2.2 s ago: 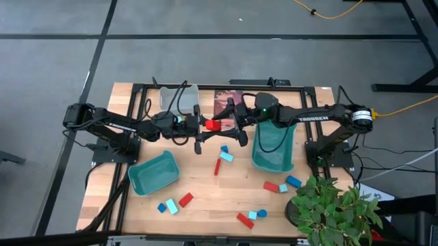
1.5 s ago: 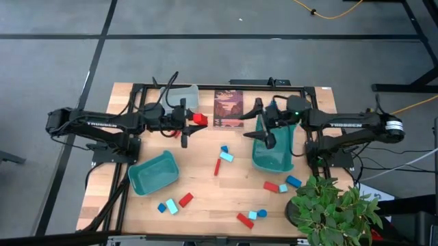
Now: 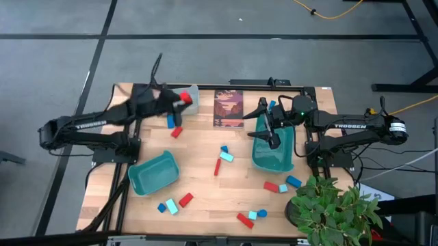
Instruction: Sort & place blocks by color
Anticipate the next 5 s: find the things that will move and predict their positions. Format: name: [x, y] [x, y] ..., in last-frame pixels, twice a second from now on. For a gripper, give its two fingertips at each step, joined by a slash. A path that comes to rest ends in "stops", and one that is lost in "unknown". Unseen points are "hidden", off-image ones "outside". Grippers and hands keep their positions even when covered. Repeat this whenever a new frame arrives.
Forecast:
robot's left gripper: [190, 96]/[192, 101] [180, 87]/[183, 91] [178, 102]/[181, 105] [178, 105]/[182, 108] [177, 104]/[181, 107] [177, 103]/[182, 108] [192, 79]/[195, 84] [193, 106]/[194, 111] [193, 119]/[193, 119] [192, 113]/[193, 118] [188, 106]/[191, 113]

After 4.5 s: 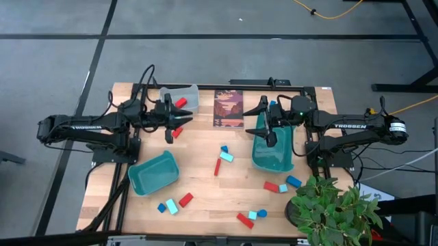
red rectangular block: [177, 132] [177, 132] [177, 132] [177, 132] [177, 132] [177, 132] [176, 132] [176, 132] [184, 128] [203, 118] [203, 112]
robot's left gripper: [192, 113]/[193, 118] [188, 106]/[191, 113] [179, 121]/[183, 126] [175, 127]/[179, 132] [176, 128]/[181, 134] [175, 128]/[180, 135] [175, 131]/[179, 136] [175, 132]/[178, 135] [182, 132]/[185, 135] [204, 117]/[205, 122] [204, 116]/[204, 122]

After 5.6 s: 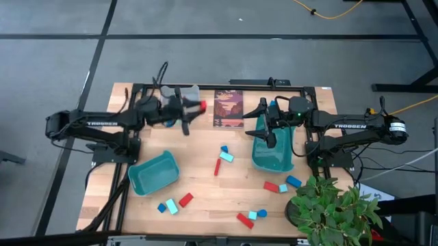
red rectangular block: [203, 106] hidden hidden hidden hidden [188, 105] stops
robot's left gripper: [204, 103]/[205, 109] [177, 77]/[181, 81] [178, 96]/[181, 99] [182, 103]/[185, 106] [183, 102]/[187, 105] [183, 101]/[188, 106] [188, 90]/[194, 95] [203, 95]/[205, 105] [194, 117]/[193, 129] stops
robot's right gripper: [245, 133]/[242, 118] [245, 133]/[242, 118] [243, 134]/[241, 119] [240, 135]/[238, 121] [240, 135]/[238, 121] [240, 135]/[238, 121] [240, 135]/[238, 121] [240, 134]/[238, 120] [240, 134]/[238, 120] [240, 134]/[238, 120] [237, 147]/[234, 133]

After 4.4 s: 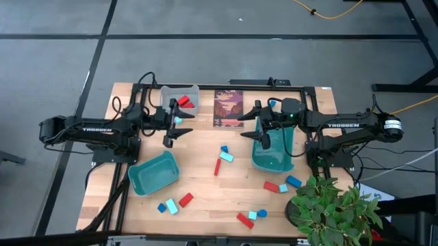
thin red block: [218, 167] [218, 167] [218, 167] [218, 167] [218, 167] [218, 167] [217, 166] [216, 166] [216, 157] [221, 139] [224, 125]
robot's right gripper: [240, 134]/[238, 120] [238, 142]/[235, 128] [229, 162]/[223, 150] [221, 176]/[213, 164] [222, 173]/[214, 163] [221, 173]/[214, 165] [219, 171]/[216, 167] [219, 170]/[217, 168] [216, 161]/[214, 159] [222, 144]/[220, 141] [221, 125]/[220, 122]

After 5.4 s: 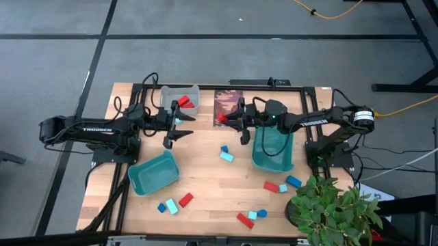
thin red block: [223, 119] [222, 118] [221, 123] [217, 125] stops
robot's left gripper: [195, 120]/[193, 131] [197, 119]/[195, 131] [209, 118]/[208, 127] [215, 119]/[215, 128] [217, 121]/[216, 130] [218, 119]/[217, 129] [217, 122]/[217, 127] stops
robot's right gripper: [221, 121]/[220, 118] [221, 121]/[220, 118] [218, 127]/[218, 123] [214, 129]/[214, 126] [214, 128]/[213, 125] [214, 128]/[213, 125] [214, 128]/[213, 125] [214, 129]/[214, 125] [214, 131]/[213, 125] [214, 133]/[213, 123] [214, 134]/[213, 121]

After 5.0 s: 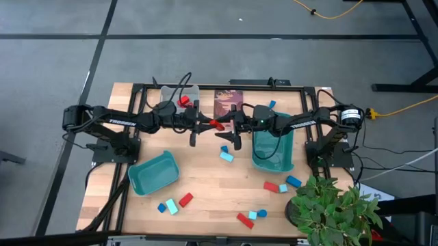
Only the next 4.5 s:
thin red block: [217, 125] [207, 126] [195, 124] [189, 118] [189, 106] [187, 102] [186, 97] [190, 95] stops
robot's left gripper: [217, 123]/[217, 125] [208, 124]/[207, 126] [194, 122]/[194, 124] [188, 119]/[188, 121] [187, 99]/[188, 101] [180, 85]/[182, 86] [180, 96]/[181, 97] [182, 99]/[184, 100] stops
robot's right gripper: [214, 134]/[213, 122] [215, 131]/[214, 119] [236, 127]/[236, 114] stops

